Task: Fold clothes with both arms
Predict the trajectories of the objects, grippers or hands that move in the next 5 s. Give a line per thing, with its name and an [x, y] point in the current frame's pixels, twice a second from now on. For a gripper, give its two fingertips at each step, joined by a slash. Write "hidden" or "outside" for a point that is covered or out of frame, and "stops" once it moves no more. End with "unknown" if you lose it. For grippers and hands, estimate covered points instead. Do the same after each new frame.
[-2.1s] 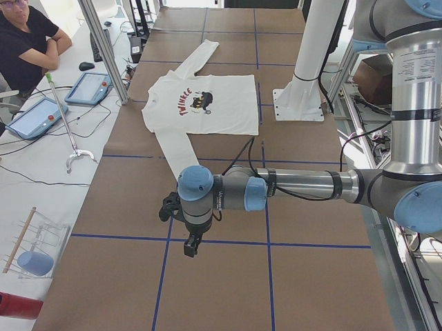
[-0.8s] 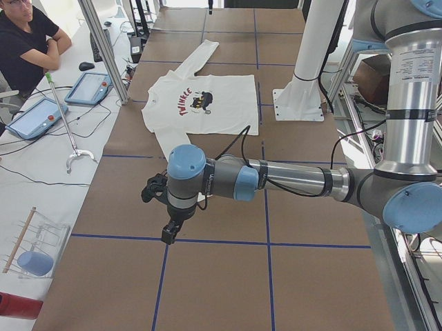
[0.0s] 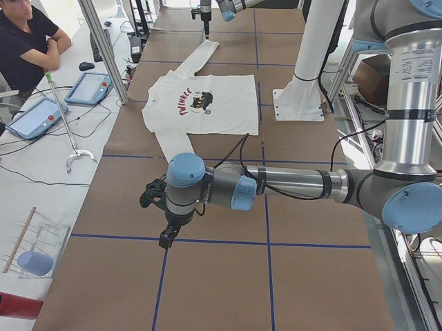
robot's left gripper: [168, 245]/[183, 222] [169, 245]/[184, 222] [169, 245]/[184, 223] [169, 246]/[184, 223] [166, 251]/[181, 229] [164, 251]/[180, 228] [160, 247]/[176, 225] [155, 243]/[172, 221] stops
robot's right gripper: [208, 39]/[207, 33] [210, 44]/[209, 38] [211, 45]/[210, 39] [212, 46]/[211, 40] [212, 46]/[211, 43] [210, 45]/[210, 44] [205, 41]/[205, 41] [191, 44]/[191, 44] [179, 58]/[179, 58] [184, 94]/[184, 94] [191, 106]/[191, 106]

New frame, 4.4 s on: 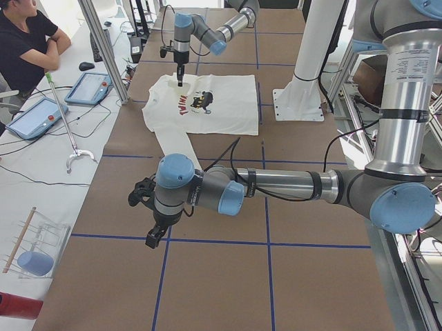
robot's left gripper: [155, 244]/[172, 221] [155, 243]/[171, 221] [155, 242]/[171, 220] [155, 240]/[171, 218] [164, 218]/[173, 197] [187, 200]/[188, 180] [201, 198]/[198, 181] [205, 205]/[200, 189] [200, 204]/[196, 188] stops
robot's right gripper: [180, 85]/[180, 85] [191, 105]/[191, 104] [194, 109]/[194, 108] [197, 110]/[197, 106] [195, 99]/[196, 90] [193, 67]/[192, 57] [197, 47]/[195, 38] [198, 40]/[196, 32] stops

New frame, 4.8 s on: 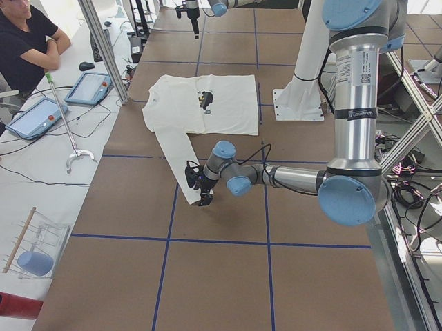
white long-sleeve printed shirt: [195, 114] [195, 114] [195, 113] [195, 113] [195, 112] [196, 111] [197, 109] [198, 106] [199, 105] stops
robot's left gripper: [200, 205]/[196, 190] [199, 205]/[196, 191] [199, 203]/[196, 194] [197, 195]/[196, 191] [197, 187]/[197, 186] [192, 171]/[192, 170] [183, 133]/[183, 133] [183, 81]/[183, 81] [188, 64]/[188, 64] [192, 63]/[192, 63] [201, 67]/[199, 62]
robot's right gripper: [198, 39]/[196, 32] [198, 39]/[196, 32] [198, 39]/[196, 32] [198, 39]/[196, 32] [198, 39]/[196, 32] [198, 39]/[196, 32] [198, 38]/[196, 30] [201, 32]/[200, 25] stops

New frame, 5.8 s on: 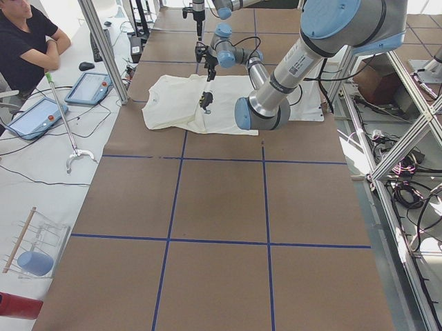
robot's left gripper: [208, 81]/[206, 69] [213, 100]/[214, 88] [216, 106]/[218, 93] [217, 108]/[219, 95] [218, 108]/[219, 96] [219, 108]/[220, 95] [220, 110]/[220, 97] [234, 121]/[231, 107] [250, 128]/[244, 117] [255, 137]/[249, 127] [256, 138]/[251, 129]
robot's right gripper: [201, 41]/[201, 34] [216, 59]/[217, 53] [236, 72]/[238, 66] [249, 79]/[250, 72] [252, 80]/[252, 73] [252, 78]/[252, 77] [252, 77]/[252, 77] [253, 75]/[253, 75] stops

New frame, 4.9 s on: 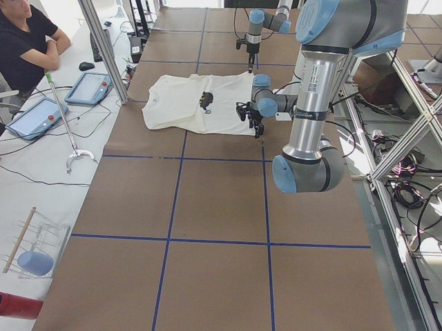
white long-sleeve printed shirt: [201, 104] [202, 104] [203, 104] [207, 102] [217, 101] [218, 101] [212, 102] [207, 103] [202, 103] stops
robot's left gripper: [256, 138]/[251, 128] [255, 136]/[253, 132] [255, 129]/[255, 129] [262, 118]/[262, 118] [280, 104]/[280, 104] [273, 95]/[273, 95] [239, 96]/[239, 95] [209, 104]/[209, 103] [187, 114]/[187, 114] [181, 122]/[181, 121] [181, 122]/[181, 122]
robot's right gripper: [250, 73]/[250, 73] [250, 73]/[250, 73] [250, 72]/[250, 72] [253, 64]/[253, 63] [268, 55]/[268, 54] [255, 58]/[255, 58] [220, 56]/[220, 56] [194, 59]/[194, 59] [183, 64]/[183, 64] stops

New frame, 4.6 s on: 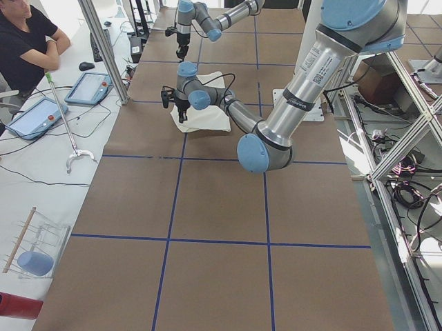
white long-sleeve printed shirt: [201, 103] [201, 104] [201, 104] [201, 104] [201, 104] [201, 104] [207, 100] [215, 94] [223, 88] [234, 83] [246, 80]
robot's left gripper: [181, 123]/[181, 122] [181, 121]/[181, 121] [181, 119]/[181, 119] [182, 123]/[180, 115] [183, 123]/[180, 110] [183, 121]/[180, 108] [183, 121]/[180, 108] [183, 119]/[180, 106] [184, 119]/[181, 105] [185, 117]/[182, 104] [193, 115]/[189, 102]
robot's right gripper: [182, 65]/[182, 64] [183, 66]/[183, 65] [185, 69]/[185, 69] [185, 70]/[188, 67] [196, 67]/[199, 62] [215, 76]/[216, 71] [218, 78]/[219, 75] [219, 76]/[219, 76] [242, 67]/[242, 67] [277, 67]/[277, 67] [277, 71]/[276, 68]

